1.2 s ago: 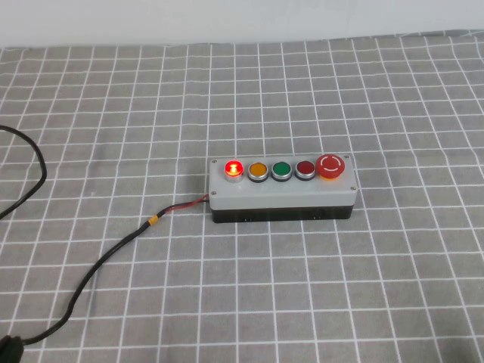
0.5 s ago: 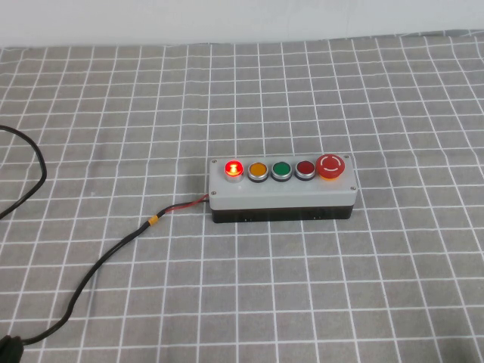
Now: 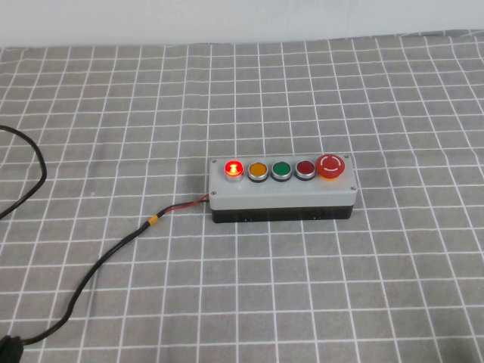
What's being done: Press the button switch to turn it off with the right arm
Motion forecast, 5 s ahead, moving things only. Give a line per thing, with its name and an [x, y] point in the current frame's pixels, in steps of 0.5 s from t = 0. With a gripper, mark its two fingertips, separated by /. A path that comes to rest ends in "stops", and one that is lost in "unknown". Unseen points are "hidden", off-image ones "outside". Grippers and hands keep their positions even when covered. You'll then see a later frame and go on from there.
robot's right gripper: outside outside outside outside outside outside [351, 89]/[351, 89] [257, 125]/[257, 125] [231, 154]/[231, 154] [230, 156]/[230, 156] [230, 164]/[230, 164]

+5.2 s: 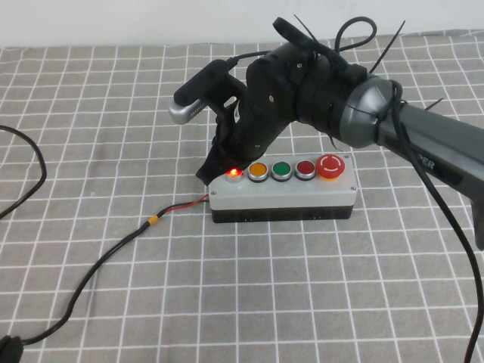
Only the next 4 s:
robot's right gripper: [230, 165]/[230, 164] [228, 138]/[228, 138] [261, 64]/[261, 64] outside outside outside outside outside outside

